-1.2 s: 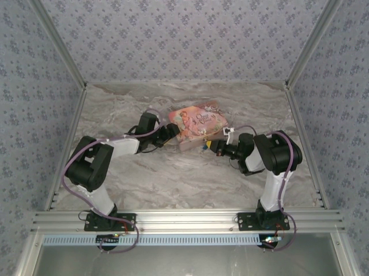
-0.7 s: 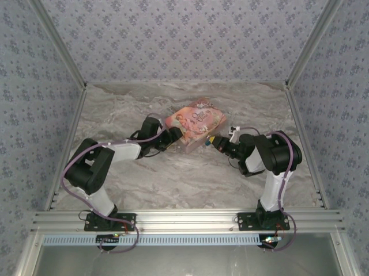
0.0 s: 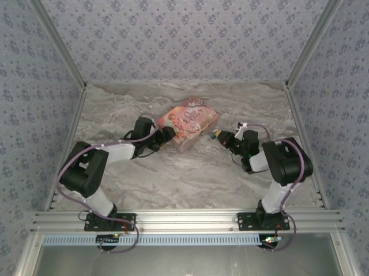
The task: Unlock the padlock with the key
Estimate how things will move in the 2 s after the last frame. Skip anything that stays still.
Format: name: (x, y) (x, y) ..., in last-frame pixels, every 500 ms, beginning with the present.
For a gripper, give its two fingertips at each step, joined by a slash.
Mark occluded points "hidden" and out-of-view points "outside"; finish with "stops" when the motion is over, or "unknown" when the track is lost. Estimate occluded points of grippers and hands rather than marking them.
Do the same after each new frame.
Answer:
blue padlock with key: (213, 136) (205, 158) (203, 175) stops
robot's left gripper: (165, 143)/(174, 135) (149, 139)/(162, 129) (138, 135)/(153, 125) (110, 139)/(128, 131) (97, 143)/(118, 138)
robot's right gripper: (217, 133)/(217, 133) (206, 153)/(206, 153) (200, 167)/(205, 167) (230, 137)/(246, 136) (247, 138)/(267, 140)

